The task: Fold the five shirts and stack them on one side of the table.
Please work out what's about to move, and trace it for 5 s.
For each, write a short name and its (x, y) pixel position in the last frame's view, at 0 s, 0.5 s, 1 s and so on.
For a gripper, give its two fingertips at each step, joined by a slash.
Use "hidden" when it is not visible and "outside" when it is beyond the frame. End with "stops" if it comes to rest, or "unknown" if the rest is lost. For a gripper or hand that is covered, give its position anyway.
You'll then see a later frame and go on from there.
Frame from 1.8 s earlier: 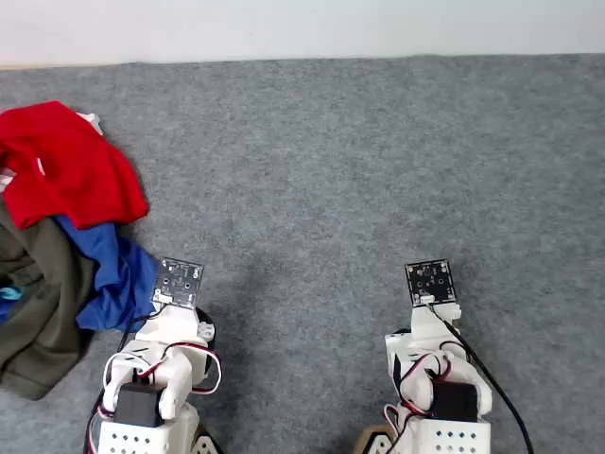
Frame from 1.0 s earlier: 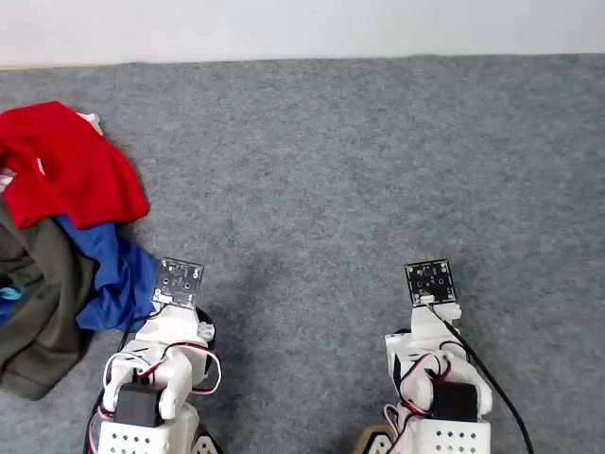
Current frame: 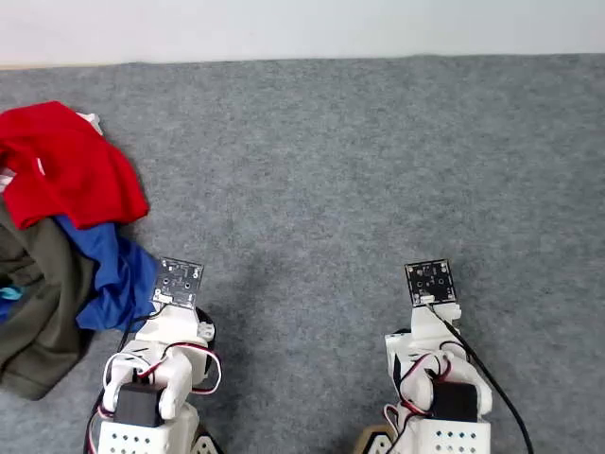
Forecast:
left gripper: (189, 295)/(181, 294) (189, 295)/(181, 294) (191, 294)/(182, 293) (170, 275)/(159, 274) (146, 257)/(131, 257) (108, 244)/(84, 244) (71, 232)/(38, 232) (67, 240)/(28, 240) (45, 254)/(7, 260) (47, 257)/(11, 266) (48, 257)/(28, 262)
right gripper: (418, 298)/(425, 297) (418, 298)/(425, 297) (418, 298)/(425, 297) (418, 298)/(425, 297) (418, 298)/(425, 297) (418, 298)/(425, 297) (418, 298)/(425, 297) (445, 299)/(454, 298) (463, 291)/(472, 290) (467, 285)/(475, 284) (467, 284)/(475, 283)

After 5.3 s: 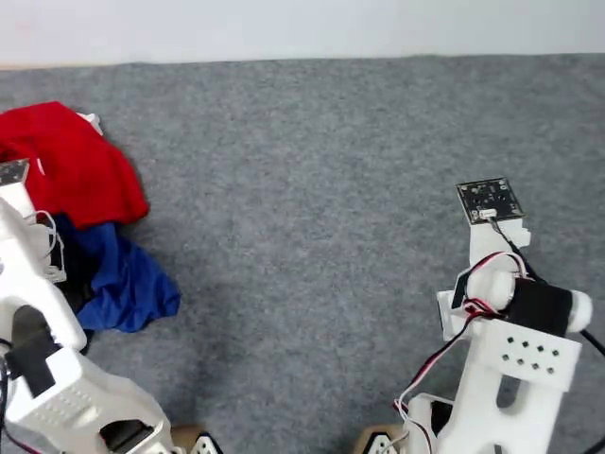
olive green printed shirt: (40, 297) (85, 279) (165, 194) (221, 203) (276, 212) (287, 222) (269, 232) (269, 232) (269, 232) (268, 230) (269, 224)
left gripper: (47, 257)/(40, 259) (96, 216)/(89, 216) (149, 128)/(140, 125) (215, 149)/(206, 144) (281, 169)/(272, 163) (278, 193)/(263, 180) (229, 219)/(203, 194) (284, 238)/(261, 210) (320, 277)/(300, 243) (329, 255)/(317, 236) (329, 212)/(323, 205)
right gripper: (467, 284)/(475, 283) (467, 284)/(475, 283) (467, 284)/(475, 283) (464, 288)/(473, 287) (461, 292)/(470, 291) (459, 290)/(468, 289) (458, 282)/(466, 281) (442, 272)/(450, 271) (472, 277)/(480, 277) (492, 287)/(501, 288) (501, 294)/(510, 295)

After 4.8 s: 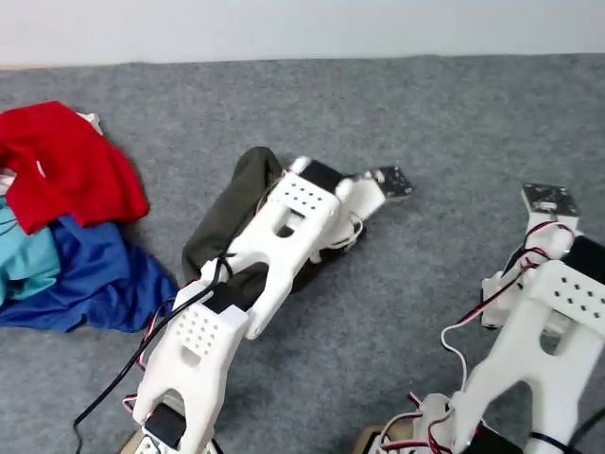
olive green printed shirt: (268, 229) (270, 218) (238, 199) (217, 236) (215, 242) (213, 246) (213, 246) (213, 246) (210, 241) (197, 234) (186, 240)
left gripper: (331, 232)/(325, 225) (326, 182)/(320, 175) (227, 121)/(219, 115) (149, 182)/(141, 179) (150, 211)/(127, 196) (160, 230)/(125, 206) (202, 206)/(174, 187) (212, 196)/(198, 187) (196, 172)/(189, 168) (128, 156)/(120, 153) (56, 192)/(48, 190)
right gripper: (501, 293)/(510, 294) (501, 295)/(510, 296) (488, 290)/(496, 291) (469, 285)/(477, 285) (458, 283)/(466, 282) (449, 282)/(458, 280) (449, 282)/(458, 280) (447, 289)/(455, 287) (445, 293)/(454, 291) (445, 289)/(454, 287) (428, 283)/(436, 281)

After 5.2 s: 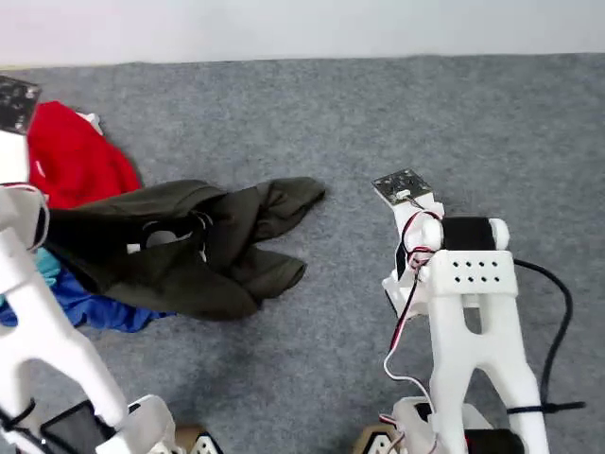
olive green printed shirt: (184, 246) (190, 245) (211, 244) (230, 244) stops
left gripper: (36, 216)/(27, 215) (84, 196)/(75, 194) (201, 174)/(192, 169) (288, 190)/(270, 172) (282, 177)/(251, 150) (195, 185)/(158, 169) (92, 225)/(52, 220) (86, 270)/(50, 268) (85, 279)/(49, 278) (85, 279)/(49, 278) (95, 274)/(58, 271)
right gripper: (416, 281)/(423, 278) (417, 275)/(425, 272) (444, 273)/(452, 271) (479, 284)/(488, 283) (467, 284)/(476, 283) (411, 258)/(426, 255) (339, 224)/(363, 219) (294, 217)/(324, 210) (287, 218)/(310, 212) (295, 222)/(305, 220) (293, 205)/(300, 203)

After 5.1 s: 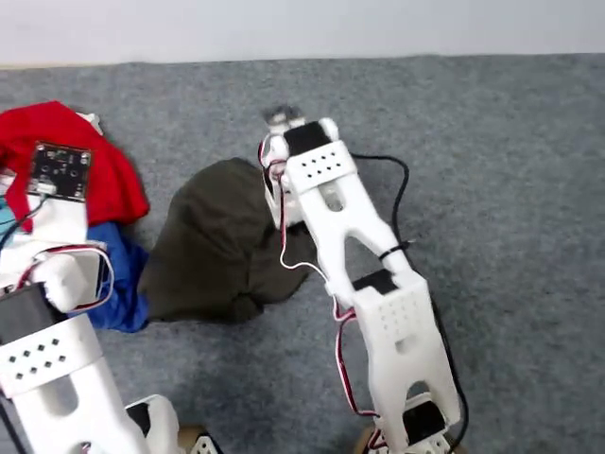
olive green printed shirt: (233, 243) (263, 225) (350, 230) (436, 235) (459, 243) (465, 250) (468, 252) (457, 244) (433, 230) (416, 216) (392, 208)
left gripper: (97, 272)/(60, 269) (106, 244)/(66, 241) (162, 254)/(121, 241) (218, 265)/(176, 240) (271, 272)/(237, 244) (322, 279)/(299, 248) (350, 264)/(337, 243) (349, 211)/(343, 204) (326, 151)/(318, 144) (278, 107)/(268, 101) (202, 85)/(191, 80)
right gripper: (292, 201)/(299, 199) (364, 144)/(372, 142) (470, 141)/(478, 141) (576, 138)/(583, 140) outside outside outside outside outside outside outside

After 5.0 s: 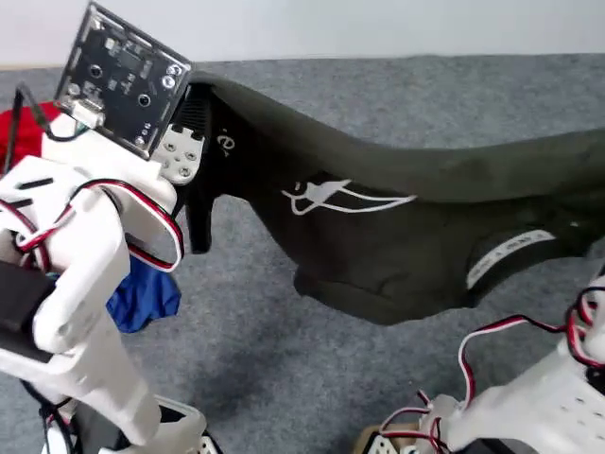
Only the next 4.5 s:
olive green printed shirt: (392, 208) (416, 218) (378, 279) (397, 280) (404, 266) (386, 265) (374, 253) (364, 238) (359, 241) (357, 242)
left gripper: (202, 85)/(191, 80) (230, 125)/(218, 119) (130, 185)/(123, 174) (173, 209)/(163, 200) (231, 227)/(221, 219) (245, 231)/(237, 224) (243, 206)/(236, 199) (238, 173)/(231, 167) (231, 178)/(210, 162) (277, 201)/(253, 178)
right gripper: outside outside outside outside outside (548, 140)/(557, 141) (538, 127)/(546, 128) (525, 112)/(533, 112) (491, 122)/(515, 121) (471, 128)/(503, 126)

